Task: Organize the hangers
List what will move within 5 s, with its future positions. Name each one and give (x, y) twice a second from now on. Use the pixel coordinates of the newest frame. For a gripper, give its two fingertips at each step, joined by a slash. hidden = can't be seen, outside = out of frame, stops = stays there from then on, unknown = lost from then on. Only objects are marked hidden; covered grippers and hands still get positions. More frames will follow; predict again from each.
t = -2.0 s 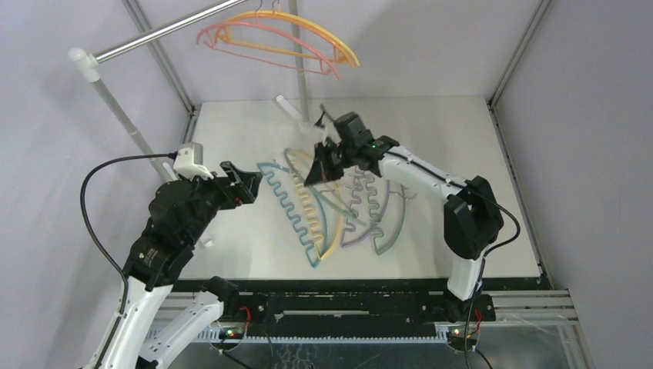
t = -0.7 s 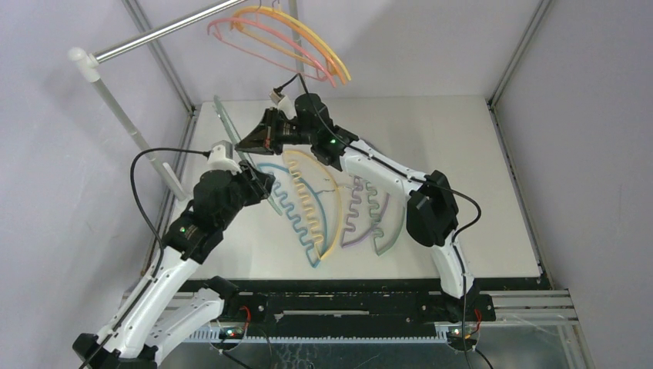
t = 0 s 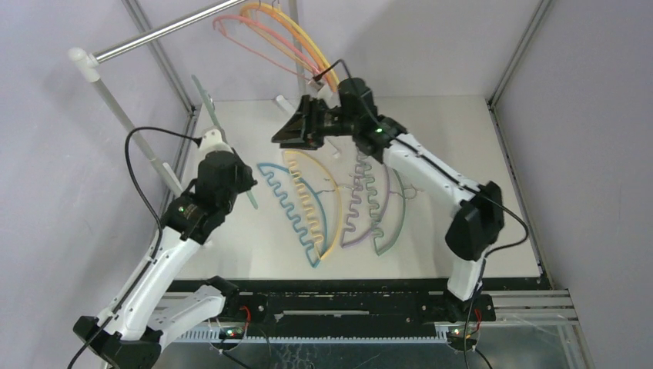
plain green hanger: (225, 141) (214, 96) (214, 74) (226, 62) (256, 59) (261, 61) (270, 63) (263, 59) (266, 59) (271, 56) (265, 56)
green wavy hanger: (382, 197) (382, 197) (382, 197) (382, 197) (382, 197) (382, 197) (382, 197) (382, 197) (382, 197) (378, 187) (346, 153)
robot's left gripper: (246, 169)/(248, 168) (240, 124)/(242, 123) (233, 97)/(235, 96) (245, 87)/(247, 85) (272, 83)/(274, 82) (275, 84)/(298, 77) (261, 81)/(289, 73) (247, 107)/(277, 100) (242, 146)/(270, 141) (253, 174)/(279, 171) (287, 178)/(312, 182)
robot's right gripper: (272, 140)/(280, 145) (314, 167)/(326, 164) (329, 174)/(349, 171) (340, 168)/(362, 167) (343, 165)/(365, 165) (348, 162)/(371, 163) (355, 170)/(379, 171) (385, 185)/(412, 191) (396, 216)/(411, 221) (396, 214)/(396, 214) (367, 182)/(367, 182)

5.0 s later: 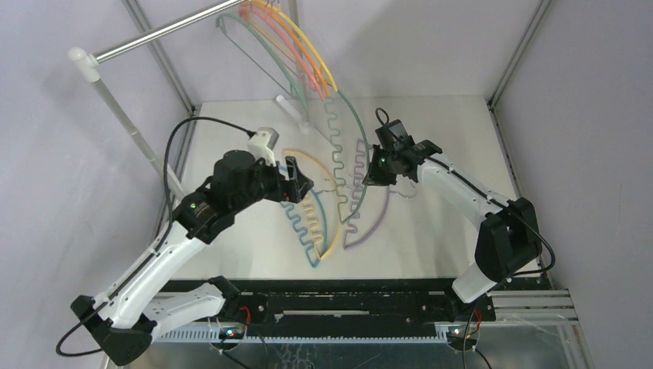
plain green hanger: (265, 56) (270, 55) (267, 54) (265, 58) (263, 59) (257, 62) (259, 62) (273, 57) (287, 53) stops
green wavy hanger: (346, 153) (342, 155) (336, 155) (334, 156) (328, 158) (306, 163) (296, 167) (298, 171) (300, 175) (255, 158) (234, 104)
robot's left gripper: (286, 178)/(312, 182) (319, 179)/(345, 189) (336, 186)/(361, 197) (343, 185)/(368, 196) (344, 181)/(369, 192) (343, 181)/(367, 191) (352, 189)/(357, 191) (347, 196)/(348, 197) (325, 220)/(326, 220) (308, 211)/(309, 212) (280, 137)/(281, 137)
robot's right gripper: (367, 182)/(367, 182) (365, 186)/(365, 186) (361, 185)/(361, 185) (361, 187)/(361, 187) (365, 174)/(365, 174) (347, 172)/(347, 172) (339, 173)/(339, 173) (338, 173)/(341, 173) (342, 161)/(354, 161) (348, 159)/(365, 159) (375, 159)/(402, 162)

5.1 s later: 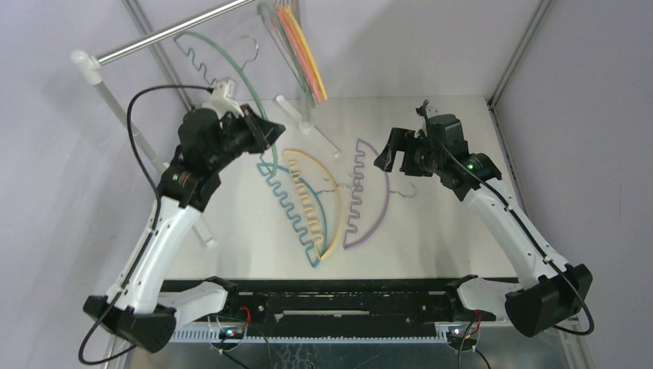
green wavy hanger: (233, 95) (232, 65) (243, 56) (258, 57) (265, 61) (264, 61) (262, 64) stops
purple wavy hanger: (368, 195) (368, 195) (368, 195) (368, 195) (368, 195) (368, 195) (370, 195) (367, 188) (362, 177) (358, 168) (359, 165)
robot's left gripper: (282, 126)/(283, 126) (284, 82)/(284, 82) (285, 65)/(285, 64) (284, 83)/(298, 71) (266, 94)/(286, 85) (257, 125)/(279, 121) (257, 145)/(279, 143) (284, 181)/(308, 190) (326, 197)/(351, 213) (355, 195)/(378, 214) (358, 203)/(381, 221)
robot's right gripper: (377, 162)/(404, 165) (386, 166)/(412, 172) (391, 163)/(415, 171) (390, 165)/(414, 173) (388, 172)/(411, 180) (377, 199)/(395, 203) (389, 202)/(392, 203) (389, 196)/(389, 196) (382, 180)/(382, 180) (382, 174)/(382, 174) (382, 171)/(382, 171)

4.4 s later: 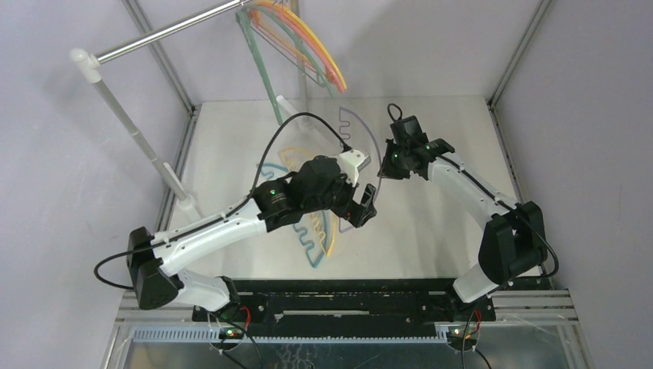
green wavy hanger: (260, 65) (260, 65) (260, 64) (264, 63) (266, 61) (264, 60) (261, 55) (261, 55) (268, 53) (264, 58) (260, 62)
purple wavy hanger: (358, 169) (359, 166) (360, 162) (347, 183) (298, 186) (235, 147) (212, 92) (213, 64) (242, 63) (246, 69) (246, 69)
robot's left gripper: (351, 193)/(375, 212) (358, 203)/(381, 221) (370, 213)/(370, 213) (349, 237)/(349, 237) (317, 228)/(317, 228) (277, 177)/(277, 177) (252, 98)/(252, 98) (260, 80)/(260, 80) (265, 90)/(275, 83) (248, 102)/(269, 95) (241, 131)/(263, 126)
robot's right gripper: (381, 175)/(381, 175) (383, 172)/(383, 172) (382, 172)/(382, 172) (375, 175)/(392, 178) (390, 164)/(414, 170) (385, 164)/(409, 170) (384, 170)/(408, 175) (388, 168)/(411, 174) (386, 171)/(408, 177) (358, 189)/(379, 192) (339, 205)/(354, 205)

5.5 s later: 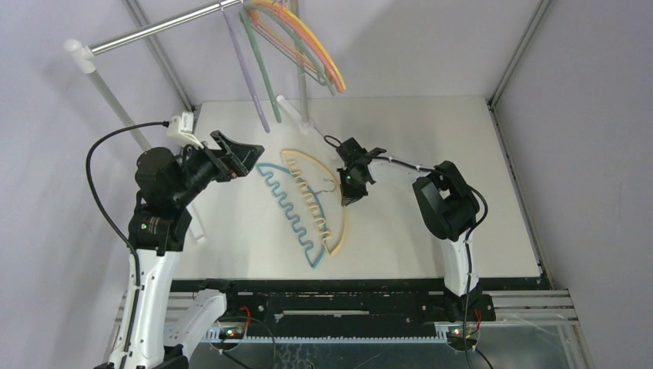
yellow wavy hanger: (318, 199) (312, 189) (306, 198) (303, 209) (301, 206) (304, 228) (331, 273) (332, 273) (332, 273) (330, 270) (320, 249)
robot's left gripper: (239, 151)/(261, 146) (244, 162)/(265, 160) (256, 174)/(275, 174) (287, 185)/(305, 186) (291, 185)/(310, 185) (293, 187)/(311, 187) (292, 188)/(311, 187) (283, 209)/(304, 205) (281, 210)/(303, 205) (279, 209)/(301, 204) (280, 203)/(301, 198)
robot's right gripper: (344, 204)/(344, 204) (343, 192)/(343, 192) (339, 196)/(339, 196) (331, 198)/(331, 198) (332, 192)/(332, 192) (318, 190)/(318, 190) (317, 199)/(318, 198) (355, 248)/(375, 236) (363, 272)/(378, 265) (371, 286)/(381, 282) (362, 260)/(362, 260)

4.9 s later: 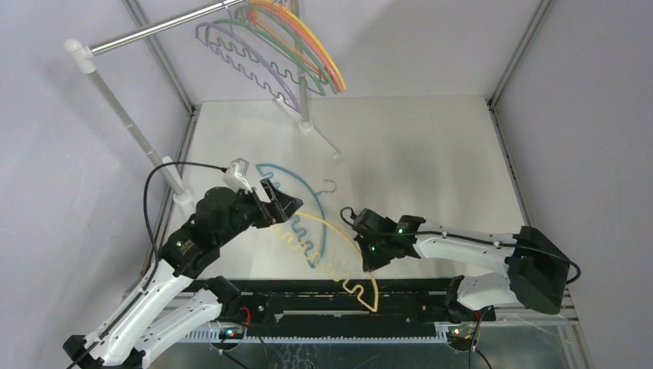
yellow wavy hanger: (323, 254) (295, 215) (283, 192) (278, 194) (259, 201) (244, 201) (233, 194) (223, 155) (228, 118) (232, 82) (221, 73)
robot's left gripper: (279, 206)/(301, 201) (290, 192)/(308, 188) (292, 194)/(310, 190) (299, 196)/(316, 191) (308, 194)/(324, 189) (317, 187)/(320, 186) (296, 185)/(301, 183) (294, 137)/(298, 137) (293, 85)/(295, 85) (283, 52)/(282, 51) (265, 41)/(263, 39)
robot's right gripper: (367, 268)/(367, 268) (332, 214)/(332, 214) (334, 208)/(334, 208) (329, 208)/(329, 208) (314, 212)/(314, 212) (311, 211)/(311, 211) (340, 190)/(353, 180) (346, 180)/(362, 171) (353, 171)/(370, 164) (351, 165)/(368, 159) (343, 163)/(361, 156)

